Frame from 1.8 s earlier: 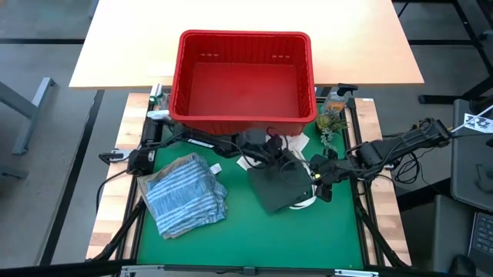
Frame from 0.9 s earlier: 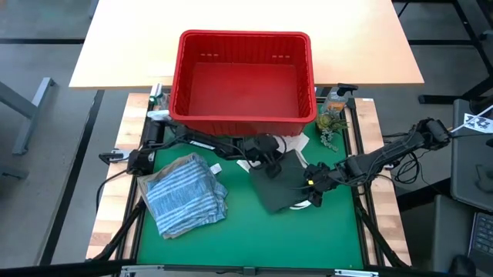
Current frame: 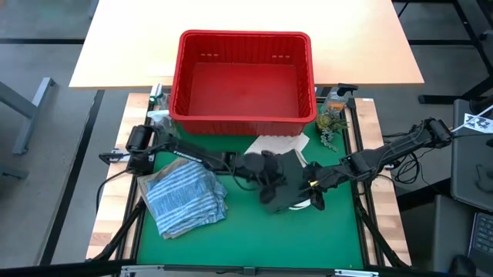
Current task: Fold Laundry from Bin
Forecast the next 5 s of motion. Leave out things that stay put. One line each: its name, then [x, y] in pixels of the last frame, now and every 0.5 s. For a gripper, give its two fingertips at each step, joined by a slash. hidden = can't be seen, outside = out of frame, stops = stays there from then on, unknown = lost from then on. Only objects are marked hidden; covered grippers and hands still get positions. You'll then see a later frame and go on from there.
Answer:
robot's left gripper: [287, 179]/[287, 183] [284, 195]/[285, 200] [276, 204]/[277, 209] [270, 211]/[270, 216] [270, 209]/[270, 214] [274, 189]/[275, 194] [262, 175]/[264, 179] [261, 175]/[263, 179] [259, 190]/[261, 193] [251, 199]/[257, 205] [248, 202]/[256, 205]
robot's right gripper: [298, 197]/[299, 190] [297, 192]/[299, 186] [297, 194]/[298, 187] [294, 205]/[295, 199] [296, 202]/[296, 194] [290, 174]/[291, 166] [292, 173]/[294, 166] [301, 171]/[303, 164] [309, 178]/[311, 172] stops

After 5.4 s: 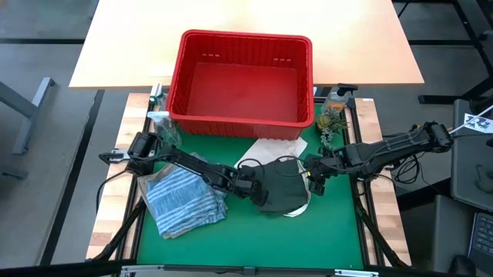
dark grey folded garment: [280, 189] [281, 189] [282, 189] [276, 186] [263, 180] [249, 173] [235, 165] [224, 172] [215, 181] [204, 192] [196, 201]
robot's left gripper: [251, 191]/[259, 195] [254, 195]/[262, 197] [258, 197]/[258, 197] [256, 193]/[256, 193] [256, 182]/[256, 182] [254, 170]/[254, 171] [241, 158]/[241, 158] [228, 146]/[228, 146] [213, 168]/[214, 168] [180, 197]/[181, 198] [167, 217]/[168, 218]
robot's right gripper: [307, 178]/[309, 172] [307, 178]/[309, 172] [307, 178]/[309, 172] [307, 180]/[309, 174] [301, 180]/[302, 174] [299, 181]/[301, 175] [298, 186]/[300, 180] [283, 197]/[284, 191] [274, 203]/[275, 197] [267, 204]/[268, 198] [264, 204]/[265, 198]

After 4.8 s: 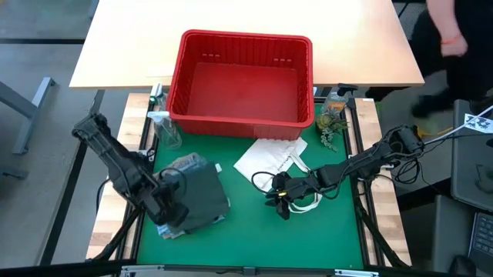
robot's left gripper: [170, 212]/[171, 213] [164, 218]/[166, 220] [149, 220]/[157, 226] [143, 220]/[152, 227] [169, 202]/[176, 208] [164, 185]/[172, 191] [169, 187]/[176, 192] [167, 187]/[174, 193] [167, 190]/[174, 196] [176, 209]/[183, 215] [183, 217]/[188, 224]
robot's right gripper: [265, 204]/[266, 198] [263, 204]/[264, 198] [263, 204]/[264, 198] [254, 205]/[254, 198] [222, 196]/[222, 188] [199, 183]/[199, 176] [201, 183]/[202, 176] [200, 182]/[201, 175] [192, 182]/[192, 175] [197, 210]/[196, 202] [208, 222]/[206, 214]

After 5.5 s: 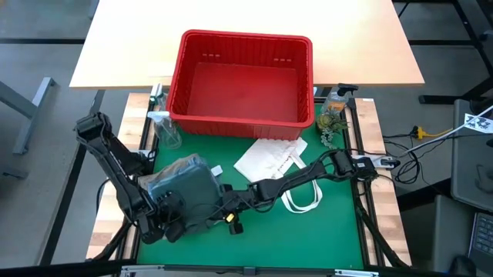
dark grey folded garment: [189, 201] [188, 201] [181, 221] [181, 221] [181, 221] [179, 223] [178, 225] [180, 224] [180, 224] [180, 224] [185, 220]
blue striped folded garment: [186, 196] [185, 196] [185, 209] [185, 209] [185, 209] [185, 209] [185, 209] [185, 209] [185, 209] [185, 209] [189, 207]
robot's left gripper: [179, 220]/[184, 226] [179, 223]/[183, 229] [168, 238]/[171, 244] [168, 238]/[173, 244] [168, 238]/[174, 245] [164, 241]/[171, 248] [147, 255]/[154, 262] [159, 260]/[164, 265] [146, 264]/[153, 269] [144, 242]/[153, 246] [149, 219]/[159, 223]
robot's right gripper: [216, 219]/[215, 211] [220, 219]/[218, 212] [228, 218]/[226, 211] [228, 217]/[227, 210] [226, 212]/[225, 204] [222, 213]/[222, 205] [226, 211]/[227, 204] [229, 216]/[229, 209] [231, 212]/[232, 205] [233, 211]/[233, 204] [238, 211]/[239, 204]

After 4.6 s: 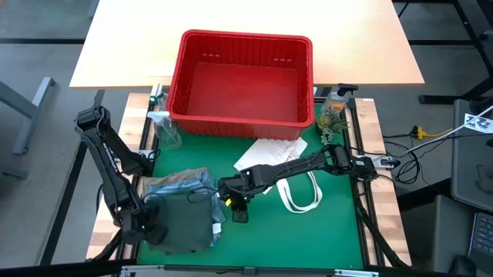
dark grey folded garment: [180, 224] [185, 219] [202, 218] [208, 217] [207, 217] [206, 216] [209, 212] stops
blue striped folded garment: [185, 209] [190, 206] [204, 204] [209, 203] [209, 203] [210, 202] [213, 199] stops
tan folded garment: [178, 202] [184, 200] [196, 199] [201, 199] [201, 199] [203, 197] [206, 194] stops
robot's left gripper: [140, 240]/[150, 244] [152, 220]/[162, 224] [176, 224]/[185, 228] [171, 234]/[179, 237] [173, 229]/[182, 233] [172, 227]/[181, 232] [177, 216]/[185, 221] stops
robot's right gripper: [233, 211]/[234, 204] [241, 211]/[241, 204] [255, 207]/[254, 200] [264, 199]/[263, 192] [258, 200]/[258, 193] [255, 200]/[255, 193] [256, 200]/[257, 193] [259, 205]/[260, 199] [255, 208]/[257, 202] [241, 214]/[243, 209] [248, 211]/[250, 205]

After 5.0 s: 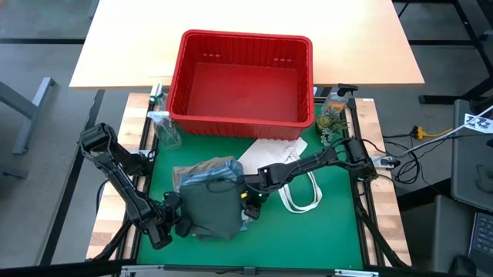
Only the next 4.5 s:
robot's right gripper: [249, 211]/[251, 205] [244, 210]/[246, 204] [243, 207]/[243, 206] [241, 208]/[241, 207] stops

